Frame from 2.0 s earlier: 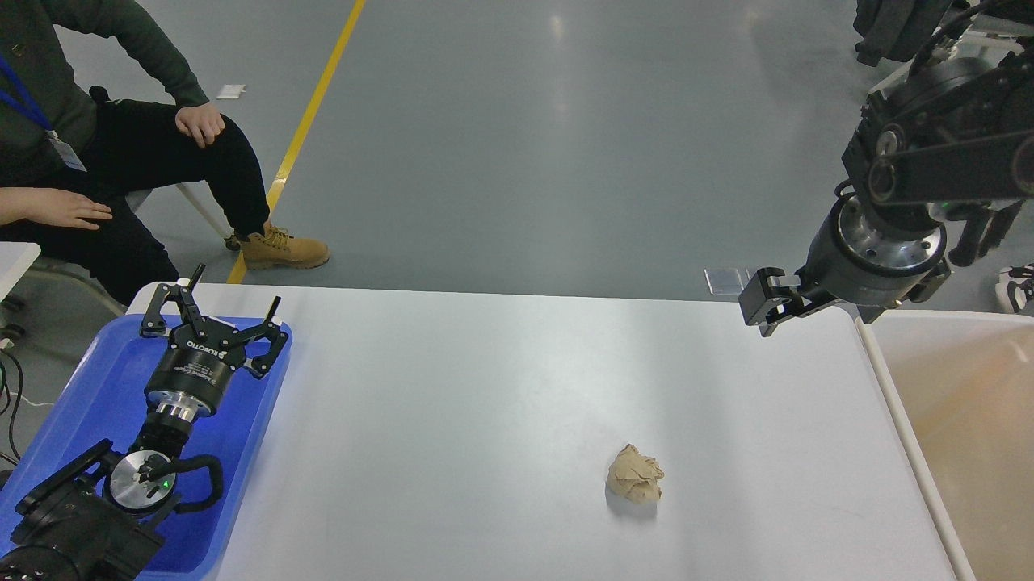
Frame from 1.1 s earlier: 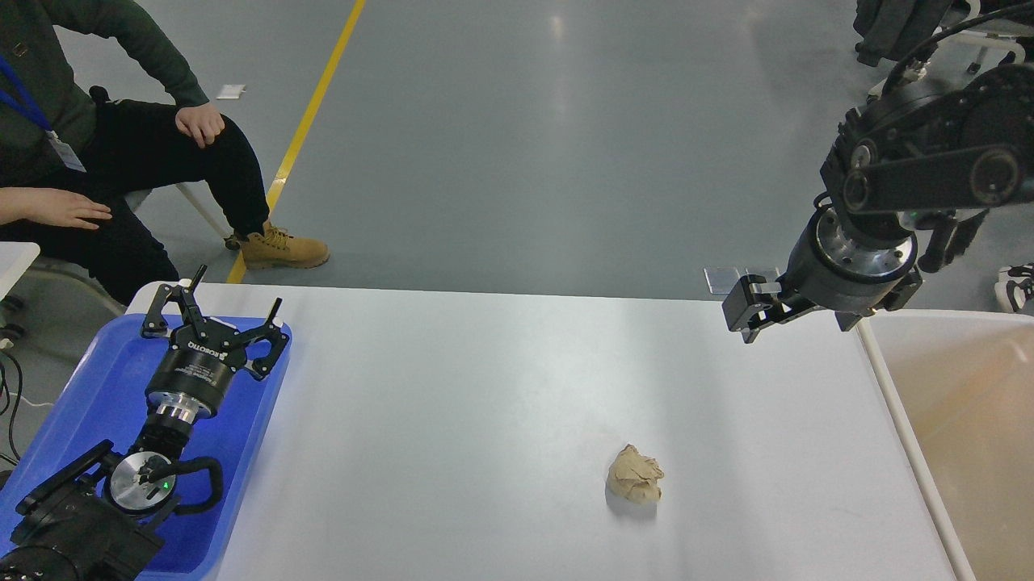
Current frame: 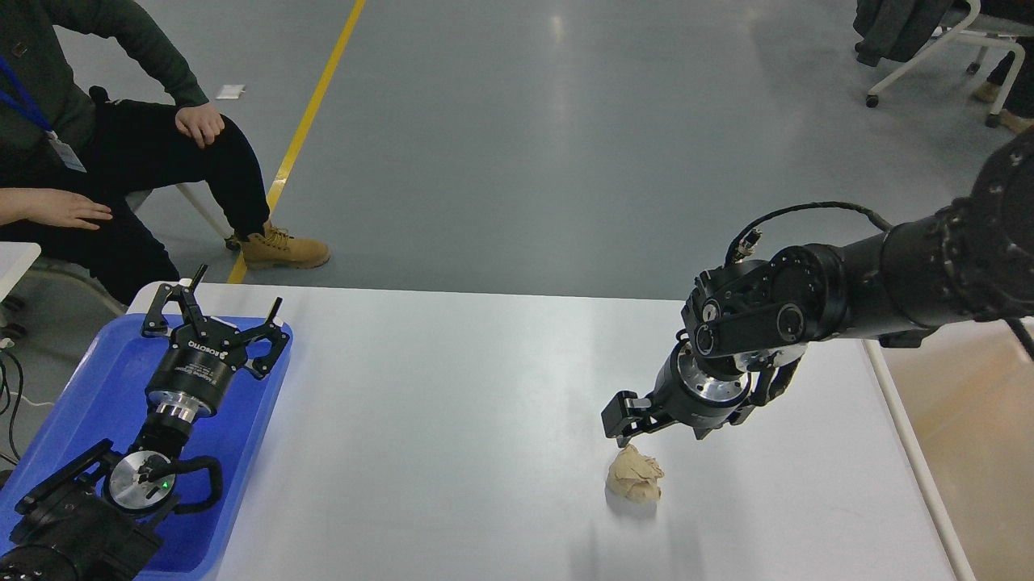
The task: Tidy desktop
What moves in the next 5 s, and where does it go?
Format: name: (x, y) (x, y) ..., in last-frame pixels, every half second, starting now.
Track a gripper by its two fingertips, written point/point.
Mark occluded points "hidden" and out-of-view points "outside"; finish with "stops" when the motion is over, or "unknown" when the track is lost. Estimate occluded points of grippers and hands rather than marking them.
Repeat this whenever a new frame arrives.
crumpled brown paper ball: (635, 475) (635, 475) (635, 475) (635, 475) (635, 475) (635, 475) (634, 478) (635, 476) (676, 434) (725, 382) (831, 288)
robot's right gripper: (613, 427)/(682, 423) (595, 440)/(661, 440) (598, 428)/(660, 431) (597, 432)/(658, 438) (591, 447)/(651, 456) (597, 458)/(646, 464) (617, 467)/(625, 468) (620, 468)/(620, 468) (628, 460)/(628, 460) (712, 361)/(712, 361) (796, 276)/(796, 276)

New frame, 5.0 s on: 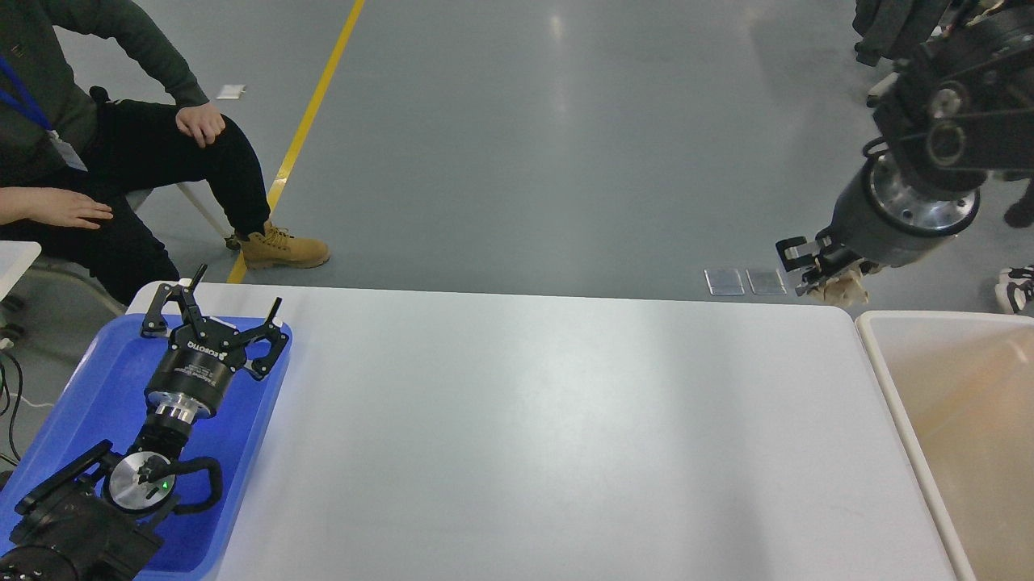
crumpled brown paper ball: (838, 281) (973, 194) (1032, 223) (1031, 320) (1012, 409) (1005, 431) hidden hidden hidden hidden hidden
robot's right gripper: (802, 269)/(802, 269) (953, 161)/(953, 161) outside outside outside outside outside/(1032, 442) (948, 261)/(944, 323) (858, 181)/(830, 243) (786, 201)/(740, 252) (773, 230)/(722, 273)

